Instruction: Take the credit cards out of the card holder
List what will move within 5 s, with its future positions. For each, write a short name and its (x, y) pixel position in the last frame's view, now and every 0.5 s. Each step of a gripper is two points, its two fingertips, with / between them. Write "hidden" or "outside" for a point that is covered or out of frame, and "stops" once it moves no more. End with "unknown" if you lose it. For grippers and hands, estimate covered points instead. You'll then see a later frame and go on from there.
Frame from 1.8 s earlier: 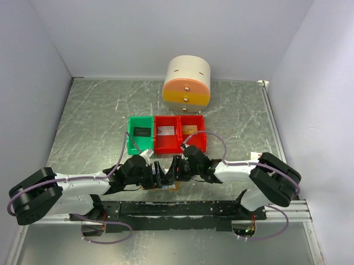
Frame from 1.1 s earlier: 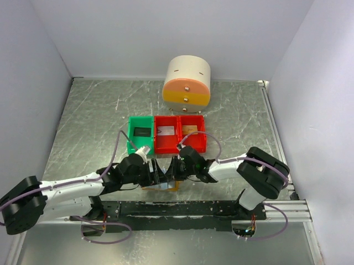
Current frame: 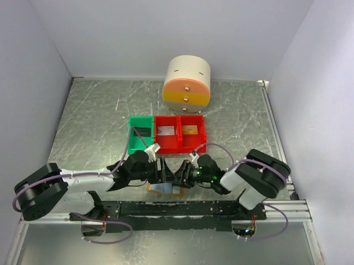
orange card holder with clear sleeves: (166, 185) (174, 183) (175, 183) (175, 183) (175, 183) (175, 183) (175, 183) (173, 183) (170, 185) (169, 187) (168, 188)
robot's left gripper: (168, 181)/(177, 180) (177, 178)/(185, 178) (184, 185)/(192, 184) (179, 189)/(188, 189) (158, 180)/(171, 180) (134, 180)/(149, 174) (129, 179)/(143, 173) (129, 177)/(143, 171) (133, 178)/(147, 173) (148, 183)/(159, 180) (158, 186)/(166, 183)
robot's right gripper: (168, 180)/(171, 183) (180, 176)/(189, 180) (193, 174)/(199, 176) (184, 177)/(186, 178) (182, 177)/(187, 178) (168, 172)/(180, 172) (162, 178)/(177, 176) (160, 178)/(172, 177) (158, 180)/(167, 179) (162, 179)/(168, 180) (162, 179)/(168, 181)

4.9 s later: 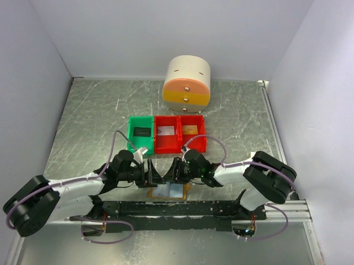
robot's left gripper: (157, 185)/(165, 183) (166, 188)/(171, 186) (170, 186)/(176, 184) (177, 191)/(185, 191) (152, 176)/(165, 175) (131, 173)/(146, 167) (127, 176)/(143, 169) (129, 176)/(144, 170) (130, 176)/(145, 169) (130, 176)/(144, 169) (133, 176)/(147, 170)
robot's right gripper: (163, 179)/(168, 181) (162, 179)/(168, 181) (163, 164)/(174, 168) (178, 167)/(186, 170) (170, 171)/(179, 173) (157, 180)/(172, 179) (154, 180)/(169, 179) stops

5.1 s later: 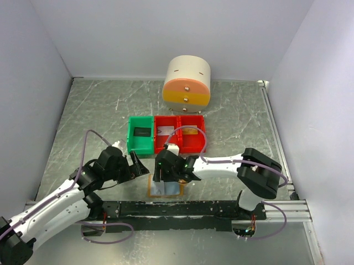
orange card holder with clear sleeves: (166, 185) (165, 185) (164, 185) (162, 185) (159, 185) (158, 185) (157, 183) stops
robot's left gripper: (134, 177)/(148, 171) (128, 178)/(142, 170) (126, 178)/(140, 169) (133, 177)/(146, 170) (142, 183)/(148, 181) (147, 186)/(150, 185) (149, 181)/(149, 181) (147, 180)/(152, 179) (155, 183)/(164, 183) (152, 179)/(164, 178) (139, 181)/(154, 178)
robot's right gripper: (154, 179)/(165, 179) (151, 180)/(164, 178) (151, 180)/(164, 179) (147, 179)/(159, 178) (147, 177)/(157, 178) (146, 177)/(157, 178) (149, 174)/(162, 176) (170, 175)/(184, 177) (170, 174)/(184, 176) (170, 173)/(180, 175) (160, 172)/(167, 172)

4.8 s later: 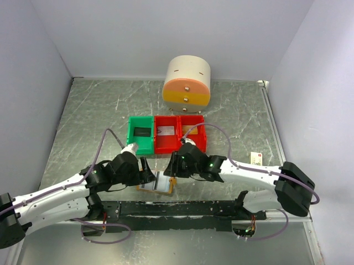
robot's left gripper: (142, 180)/(156, 178) (136, 183)/(151, 179) (135, 183)/(151, 180) (141, 183)/(156, 180) (148, 183)/(162, 181) (147, 177)/(160, 174) (151, 180)/(163, 177) (154, 179)/(163, 177) (157, 182)/(160, 181) (158, 182)/(159, 182) (158, 181)/(162, 180)
robot's right gripper: (164, 173)/(171, 174) (156, 171)/(163, 171) (156, 175)/(163, 175) (165, 181)/(171, 182) (168, 181)/(173, 182) (165, 175)/(169, 176) (167, 180)/(170, 181) stops

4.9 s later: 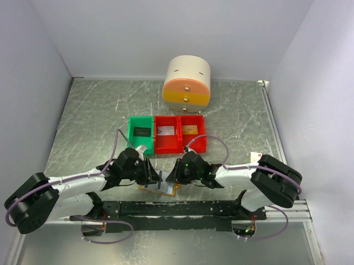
white card with black stripe: (161, 181) (161, 181) (160, 181) (160, 182) (161, 181) (160, 181) (159, 180) (159, 181) (158, 179) (150, 174) (142, 169)
robot's left gripper: (158, 182)/(162, 180) (160, 180)/(161, 180) (159, 180)/(159, 180) (157, 181)/(157, 181) (158, 181)/(158, 181) (157, 180)/(157, 180) (156, 180)/(156, 180) (156, 182)/(157, 182) (159, 184)/(159, 184) (146, 174)/(146, 174) (140, 172)/(140, 172)

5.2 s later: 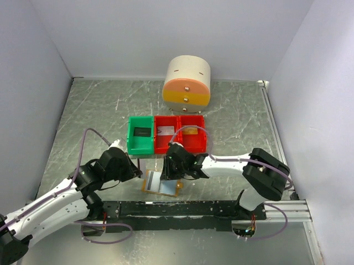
white card with black stripe: (139, 167) (143, 163) (158, 162) (163, 163) (163, 162) (163, 161) (163, 162) (164, 161) (175, 155) (182, 148) (178, 135)
robot's left gripper: (141, 172)/(141, 172) (143, 168)/(143, 168) (156, 167)/(156, 167) (161, 168)/(161, 168) (161, 167)/(161, 167) (161, 166)/(161, 166) (161, 166)/(161, 166) (161, 167)/(161, 167) (147, 158)/(159, 158) (110, 142)/(127, 136) (99, 138)/(117, 134)
robot's right gripper: (161, 178)/(165, 178) (170, 170)/(176, 169) (173, 160)/(179, 158) (167, 163)/(169, 162) (166, 164)/(166, 163) (164, 164)/(164, 163) (165, 162)/(165, 161) (164, 161)/(164, 161) (177, 154)/(177, 154) (184, 149)/(185, 149) (176, 135)/(176, 135)

